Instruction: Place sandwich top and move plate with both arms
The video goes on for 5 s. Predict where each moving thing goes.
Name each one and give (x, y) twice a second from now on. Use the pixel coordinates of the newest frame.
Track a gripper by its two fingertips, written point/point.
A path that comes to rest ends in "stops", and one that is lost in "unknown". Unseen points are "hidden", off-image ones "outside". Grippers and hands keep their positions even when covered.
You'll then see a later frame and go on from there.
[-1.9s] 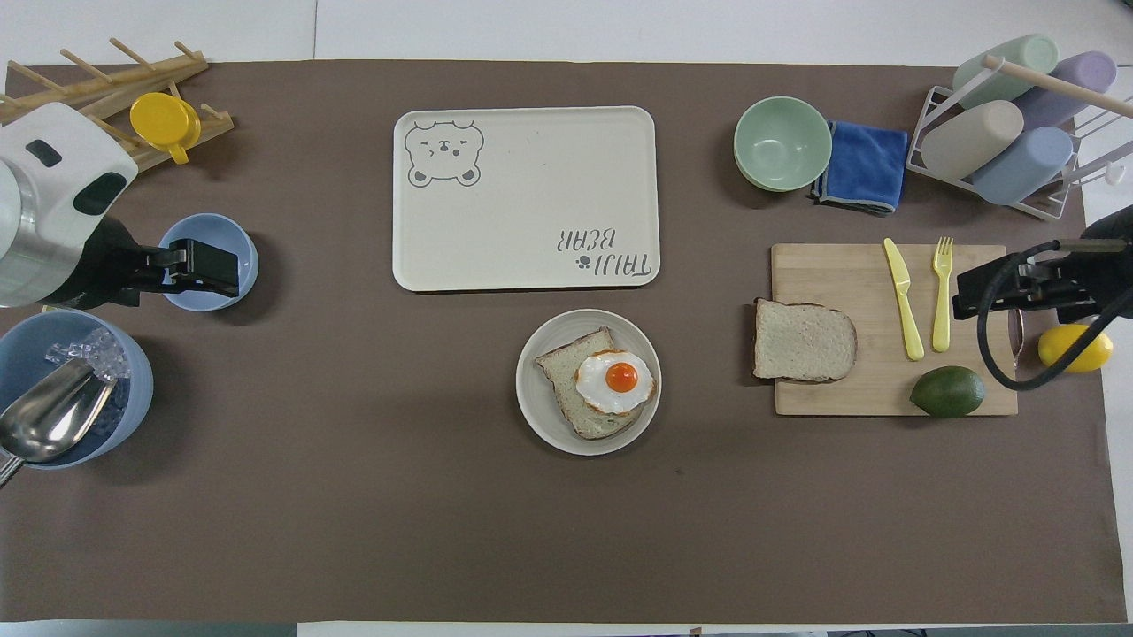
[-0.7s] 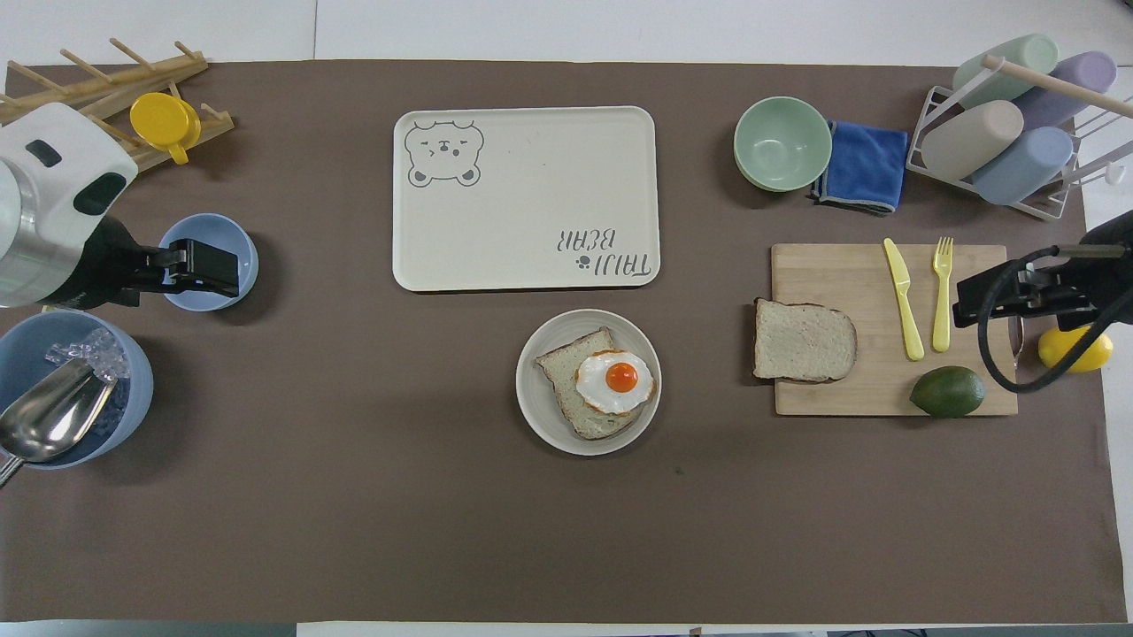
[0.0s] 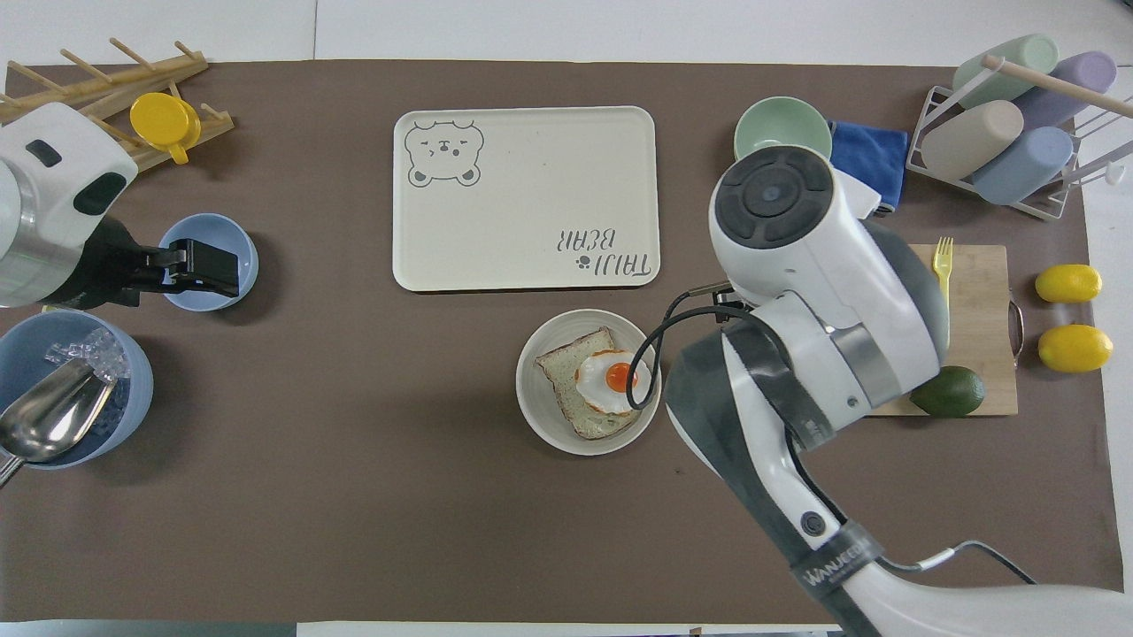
robot's right gripper: (836, 297)/(755, 311) (793, 311)/(724, 319) (811, 324)/(745, 328) (807, 338)/(746, 343) (806, 349)/(752, 353) (775, 359)/(761, 361) (665, 383)/(656, 385) (603, 399)/(593, 402) (589, 402)/(576, 404) (624, 368)/(557, 371) (769, 291)/(690, 283)

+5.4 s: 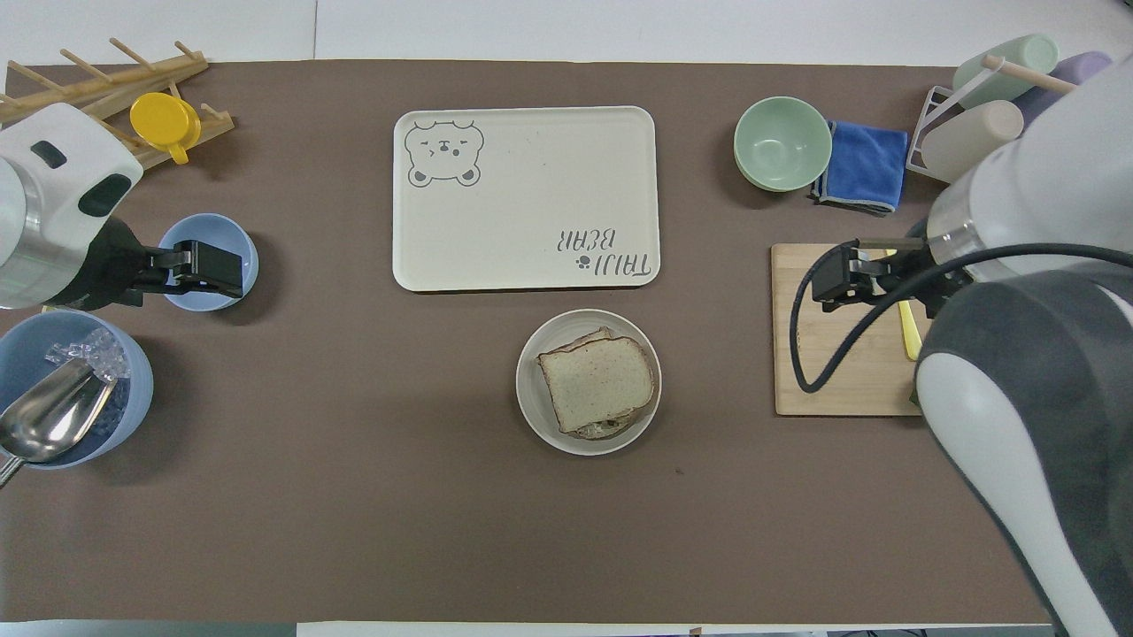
plain bread slice: (598, 382) (598, 382) (598, 382) (598, 382) (598, 382) (598, 382) (598, 382) (599, 386) (600, 391) (592, 381) (570, 342)
round white plate: (588, 382) (588, 382) (588, 382) (588, 382) (588, 382) (588, 382) (588, 382) (589, 386) (591, 389) (581, 380) (558, 342)
bread slice with egg topping: (591, 382) (591, 382) (591, 382) (591, 382) (591, 382) (591, 382) (591, 382) (593, 387) (595, 393) (585, 384) (561, 346)
robot's left gripper: (231, 283)/(137, 293) (233, 285)/(138, 294) (265, 301)/(176, 311) (394, 335)/(318, 341) (496, 364)/(429, 369) (530, 390)/(470, 397) (541, 403)/(495, 407) (536, 404)/(512, 406) (532, 400)/(525, 401) (524, 394)/(519, 394) (487, 352)/(483, 353)
robot's right gripper: (925, 306)/(829, 301) (962, 336)/(865, 332) (992, 326)/(895, 322) (1000, 327)/(903, 324) (1019, 325)/(922, 323) (1025, 312)/(928, 313) (1059, 309)/(962, 308) stops

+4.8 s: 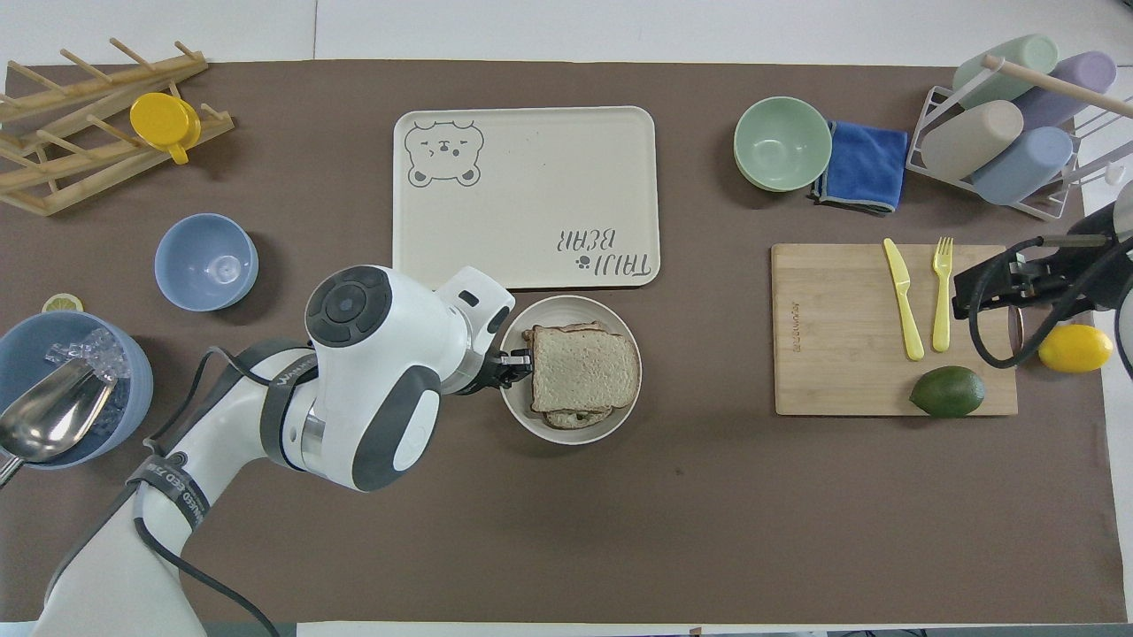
plain bread slice: (582, 370) (557, 312) (522, 234) (524, 202) (520, 185) stops
round white plate: (570, 370) (545, 314) (512, 238) (515, 208) (512, 191) stops
bread slice with egg topping: (574, 373) (548, 317) (514, 241) (517, 211) (514, 194) stops
robot's left gripper: (505, 374)/(501, 375) (476, 323)/(472, 324) (442, 254)/(438, 256) (451, 226)/(448, 228) (450, 207)/(447, 209) (454, 208)/(446, 214) (453, 191)/(402, 216) (393, 173)/(335, 198) (314, 174)/(244, 198) (266, 204)/(184, 220) (205, 248)/(111, 260)

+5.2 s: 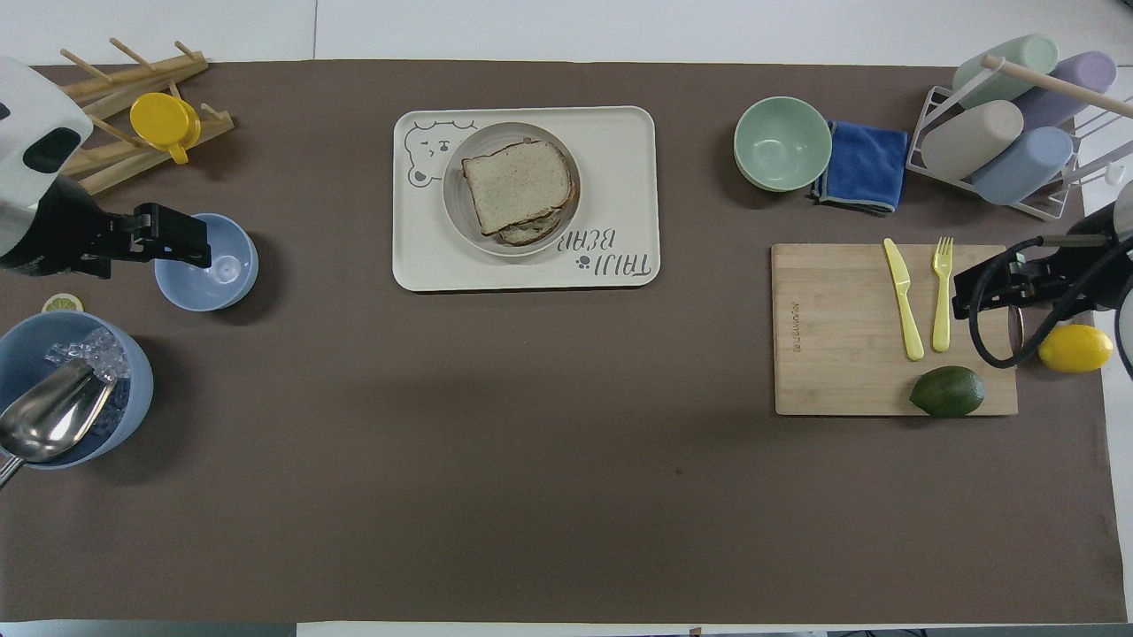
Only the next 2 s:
robot's left gripper: (198, 253)/(102, 265) (180, 278)/(82, 291) (181, 285)/(83, 296) stops

